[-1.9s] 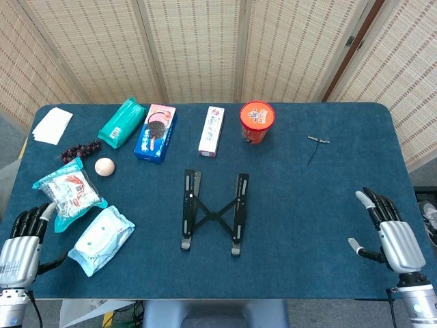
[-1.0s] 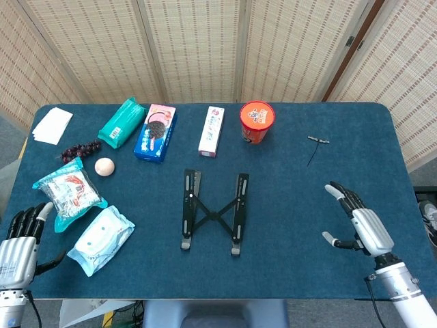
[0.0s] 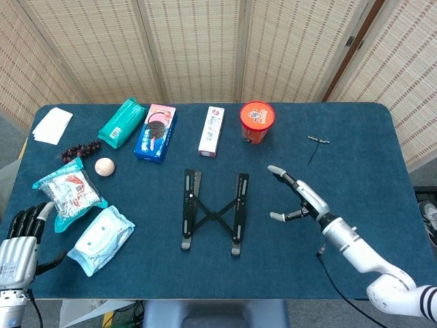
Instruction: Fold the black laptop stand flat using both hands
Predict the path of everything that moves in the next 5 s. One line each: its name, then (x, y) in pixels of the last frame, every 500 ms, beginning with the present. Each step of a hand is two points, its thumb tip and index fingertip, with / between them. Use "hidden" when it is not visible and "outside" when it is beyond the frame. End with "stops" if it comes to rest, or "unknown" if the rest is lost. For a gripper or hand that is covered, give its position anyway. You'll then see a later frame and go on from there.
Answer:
black folding laptop stand: (214, 213) (213, 213) (211, 214) (210, 221) stops
left robot hand: (66, 251)/(53, 202) (64, 251)/(50, 202) (62, 251)/(48, 202) (63, 252)/(50, 203) (62, 253)/(49, 204) (63, 253)/(50, 204) (63, 253)/(50, 204) (63, 253)/(50, 204) (63, 253)/(51, 204) (80, 251)/(72, 201) (110, 251)/(111, 200)
right robot hand: (271, 215)/(268, 167) (247, 207)/(243, 164) (237, 202)/(232, 162) (241, 233)/(227, 185) (243, 261)/(224, 209) (243, 259)/(227, 207) (240, 255)/(226, 207) (237, 262)/(223, 217) (236, 267)/(221, 222) (252, 260)/(239, 211) (278, 252)/(271, 198)

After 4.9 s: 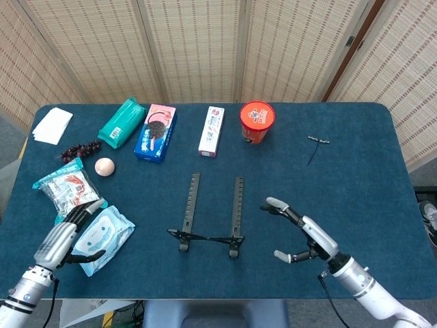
left robot hand: (104, 251)/(103, 200) (134, 248)/(142, 198) (153, 249)/(170, 204) (166, 251)/(188, 212) (171, 253)/(194, 216) (165, 247)/(187, 206) (148, 240)/(164, 192) (136, 235)/(146, 183) (132, 231)/(139, 179) (132, 226)/(138, 176) (143, 221)/(152, 176)
right robot hand: (275, 253)/(267, 200) (288, 250)/(286, 194) (290, 250)/(288, 195) (292, 250)/(292, 195) (295, 250)/(295, 195) (289, 252)/(286, 199) (265, 257)/(256, 206) (240, 253)/(230, 205) (235, 231)/(231, 186) (250, 215)/(249, 170) (262, 221)/(253, 177)

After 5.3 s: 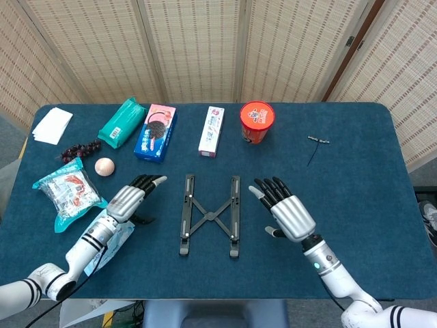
left robot hand: (154, 219)/(166, 178) (164, 217)/(176, 176) (170, 216)/(181, 177) (175, 218)/(184, 178) (178, 219)/(187, 179) (181, 220)/(189, 179) (184, 220)/(192, 180) (184, 220)/(192, 180) (171, 215)/(178, 172) (151, 207)/(155, 163) (141, 203)/(141, 159)
right robot hand: (266, 228)/(249, 187) (258, 230)/(239, 192) (252, 230)/(233, 194) (246, 231)/(226, 195) (240, 230)/(219, 195) (235, 229)/(214, 195) (230, 227)/(209, 193) (228, 225)/(206, 190) (233, 223)/(207, 190) (236, 224)/(200, 197) (230, 224)/(191, 206)

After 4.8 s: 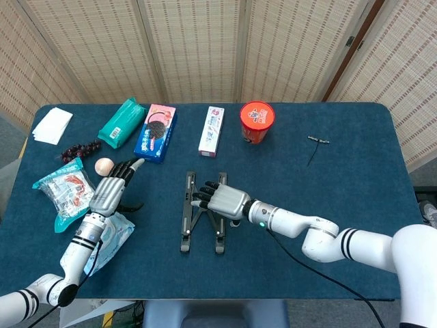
black folding laptop stand: (205, 213) (205, 213) (205, 213) (203, 212) (200, 212) (198, 211) (196, 211) (196, 211) (196, 211) (197, 210) (201, 210)
left robot hand: (143, 204)/(143, 160) (139, 202)/(137, 159) (135, 202)/(132, 159) (135, 202)/(131, 159) (134, 202)/(131, 158) (134, 202)/(131, 159) (133, 203)/(130, 159) stops
right robot hand: (231, 224)/(192, 203) (229, 224)/(189, 211) (226, 225)/(184, 215) (223, 224)/(181, 215) (219, 224)/(179, 215) (214, 223)/(176, 214) (212, 222)/(174, 213) (214, 224)/(176, 216) (215, 225)/(177, 218) (208, 223)/(171, 215) (209, 220)/(172, 209)

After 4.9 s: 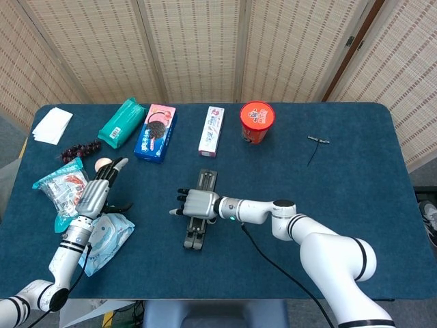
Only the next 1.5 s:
left robot hand: (132, 204)/(128, 159) (127, 205)/(124, 161) (111, 210)/(106, 165) (80, 226)/(71, 179)
right robot hand: (208, 221)/(170, 212) (215, 216)/(180, 199) (263, 207)/(237, 177) (327, 220)/(316, 177)

